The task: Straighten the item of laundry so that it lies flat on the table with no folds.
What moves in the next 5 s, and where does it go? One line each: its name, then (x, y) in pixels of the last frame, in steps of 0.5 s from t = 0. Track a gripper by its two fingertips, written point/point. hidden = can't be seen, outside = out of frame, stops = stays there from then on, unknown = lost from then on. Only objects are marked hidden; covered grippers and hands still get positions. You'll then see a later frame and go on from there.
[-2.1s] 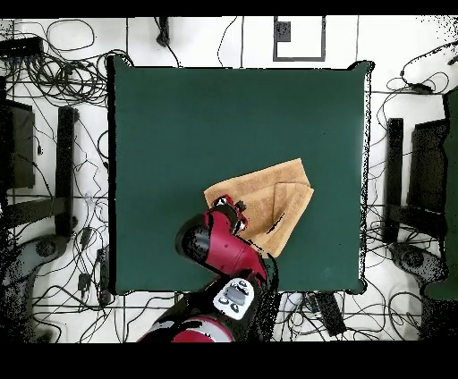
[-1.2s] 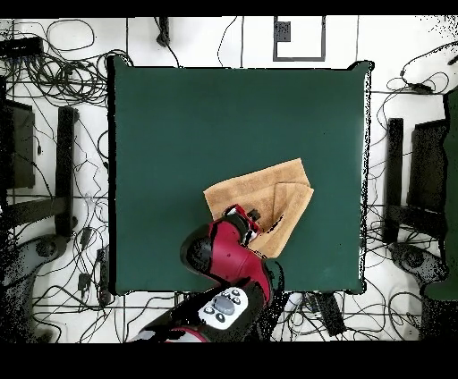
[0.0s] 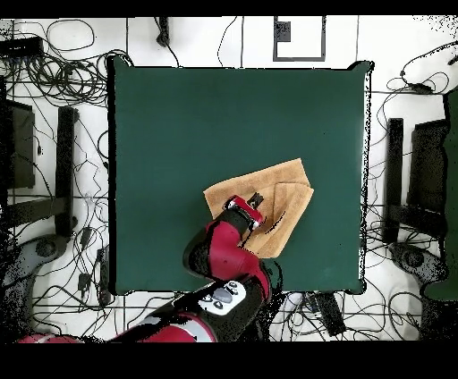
orange towel: (258, 209) (258, 209) (258, 208) (257, 206) (255, 203) (250, 198) (244, 193) (239, 190) (227, 188) (220, 188) (220, 188)
gripper: (261, 195)/(261, 195) (264, 197)/(264, 197) (265, 191)/(265, 191) (260, 187)/(260, 187) (258, 184)/(258, 184) (251, 177)/(251, 177) (242, 171)/(242, 171) (238, 168)/(238, 168) (219, 168)/(219, 168) (206, 173)/(206, 173) (212, 173)/(212, 173)

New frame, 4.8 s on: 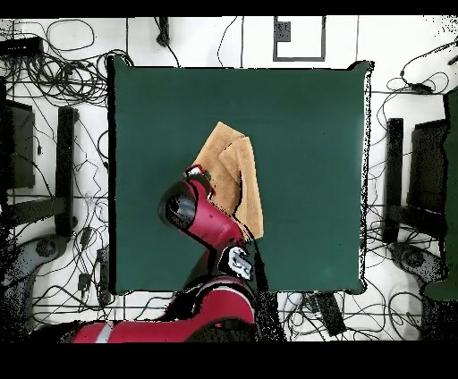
orange towel: (220, 188) (221, 189) (221, 189) (221, 189) (221, 189) (221, 188) (223, 187) (226, 185) (229, 184) (232, 183) (233, 182)
gripper: (209, 173)/(209, 173) (212, 173)/(212, 173) (212, 173)/(212, 173) (212, 173)/(212, 173) (212, 172)/(212, 172) (219, 168)/(219, 168) (238, 163)/(238, 163) (246, 160)/(246, 160) (254, 160)/(254, 160) (272, 160)/(272, 160) (272, 160)/(272, 160)

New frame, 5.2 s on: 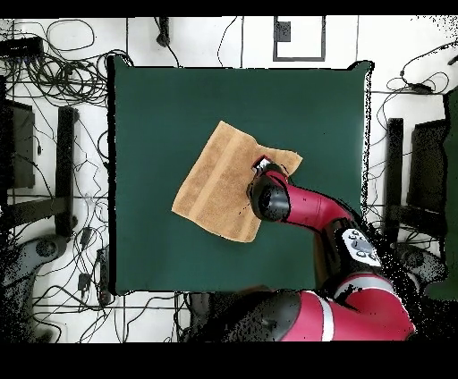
gripper: (272, 160)/(272, 160) (272, 160)/(272, 160) (275, 160)/(275, 160) (271, 161)/(271, 161) (270, 162)/(270, 162) (264, 169)/(264, 169) (247, 174)/(247, 174) (224, 174)/(224, 174) (203, 177)/(203, 177) stops

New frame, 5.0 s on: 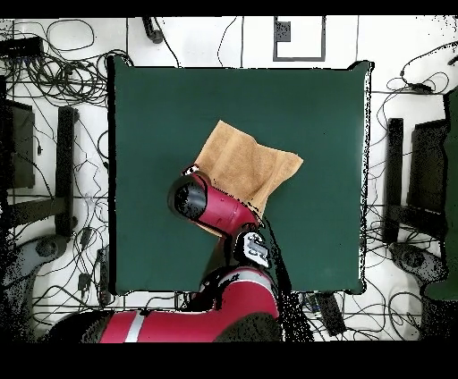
orange towel: (232, 182) (232, 182) (232, 182) (232, 182) (232, 182) (232, 182) (232, 182) (232, 181) (232, 181) (230, 181) (222, 179)
gripper: (204, 175)/(204, 175) (203, 177)/(203, 177) (184, 172)/(184, 172) (202, 169)/(202, 169) (219, 174)/(219, 174) (219, 179)/(219, 179) (219, 179)/(219, 179) (219, 178)/(219, 178) (219, 178)/(219, 178) (210, 176)/(210, 176) (181, 172)/(181, 172)

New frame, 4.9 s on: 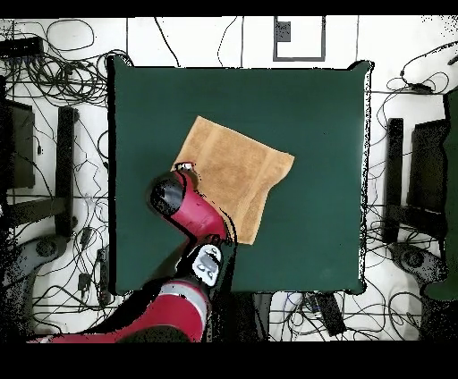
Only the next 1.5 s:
orange towel: (223, 179) (214, 179) stops
gripper: (191, 173)/(191, 173) (178, 172)/(178, 172) (182, 170)/(182, 170) (201, 180)/(201, 180)

